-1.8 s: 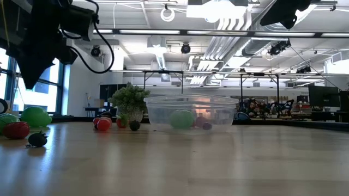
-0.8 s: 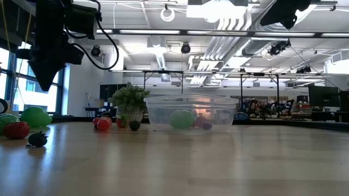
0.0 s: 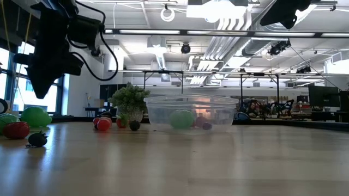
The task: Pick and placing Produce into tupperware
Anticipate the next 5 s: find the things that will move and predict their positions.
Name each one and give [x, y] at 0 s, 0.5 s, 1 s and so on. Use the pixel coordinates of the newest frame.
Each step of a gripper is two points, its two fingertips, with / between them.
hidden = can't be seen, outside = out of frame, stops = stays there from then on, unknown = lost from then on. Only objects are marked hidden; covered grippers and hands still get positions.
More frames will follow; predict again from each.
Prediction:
green mango: [36, 117] [36, 117] [35, 117] [38, 117] [51, 117] [55, 117] [54, 117] [53, 117] [55, 117] [59, 117] [62, 117]
robot's left gripper: [38, 98]/[39, 98] [32, 100]/[38, 102] [31, 100]/[40, 103] [26, 106]/[35, 111] [32, 117]/[43, 122] [40, 104]/[49, 109] [47, 104]/[58, 108] [44, 108]/[57, 112] [45, 113]/[58, 116] [49, 113]/[62, 116] [49, 114]/[64, 118]

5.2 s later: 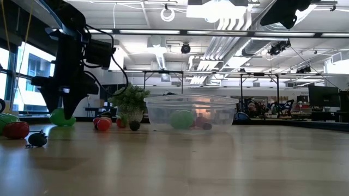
green mango: [63, 117] [63, 117] [63, 117] [64, 117] [65, 117] [66, 117] [73, 117] [97, 94] [137, 49] [176, 49] [191, 69]
robot's left gripper: [51, 114]/[66, 118] [52, 121]/[67, 125] [53, 121]/[67, 124] [53, 121]/[67, 124] [57, 121]/[65, 124] [62, 121]/[63, 125] [72, 123]/[71, 124] [99, 100]/[98, 96] [142, 53]/[141, 45] [188, 53]/[187, 46] [200, 89]/[198, 86]

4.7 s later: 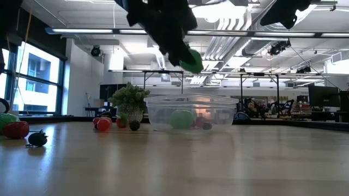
green mango: [191, 61] [190, 75] [190, 89] [190, 102] [195, 109] [200, 116] [202, 119] stops
dark purple grape: [207, 126] [207, 126] [207, 126] [208, 126] [211, 127] [213, 127] stops
robot's left gripper: [196, 72]/[194, 67] [199, 93]/[197, 92] [196, 97]/[195, 97] [193, 104]/[190, 105] [192, 104]/[190, 105] [177, 76]/[173, 71] [118, 68]/[111, 64] [117, 94]/[106, 94] [127, 94]/[116, 95] [131, 98]/[119, 100] [127, 115]/[114, 116]

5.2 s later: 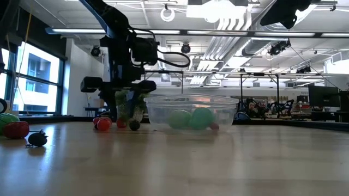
red strawberry: [122, 122] [120, 122] [120, 122] [120, 122] [121, 121] [126, 112] [164, 71] [191, 56] [189, 104] [190, 107] [191, 111]
robot's left gripper: [130, 116]/[117, 117] [127, 122]/[114, 123] [126, 123]/[114, 124] [126, 123]/[115, 124] [126, 123]/[116, 123] [132, 114]/[123, 114] [162, 73]/[156, 72] [195, 59]/[189, 59] [189, 101]/[183, 102] stops

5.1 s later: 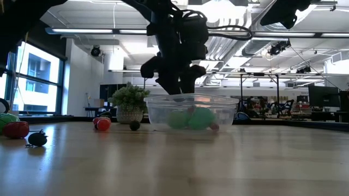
small red grape: [98, 122] [98, 122] [98, 122] [98, 122] [98, 122] [98, 122] [98, 122] [98, 122] [98, 122] [98, 122] [103, 117]
robot's left gripper: [189, 101]/[180, 103] [182, 71]/[172, 69] [164, 50]/[153, 45] [124, 76]/[114, 72] [106, 105]/[94, 106] [106, 115]/[93, 117] [106, 119]/[94, 122] [103, 120]/[95, 122] [100, 121]/[93, 122] stops

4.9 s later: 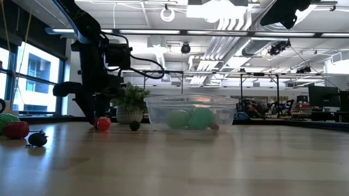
small red grape: [98, 122] [123, 95] [148, 69] [178, 60] [177, 83] [177, 105] [177, 106] [177, 107] hidden hidden hidden
robot's left gripper: [100, 121]/[93, 122] [107, 111]/[102, 111] [150, 68]/[147, 67] [179, 61]/[176, 61] [180, 99]/[177, 100] [179, 102]/[176, 104] [180, 102]/[176, 103] [181, 102]/[175, 103] [175, 69]/[169, 67] [133, 67]/[127, 64] [113, 92]/[109, 92]

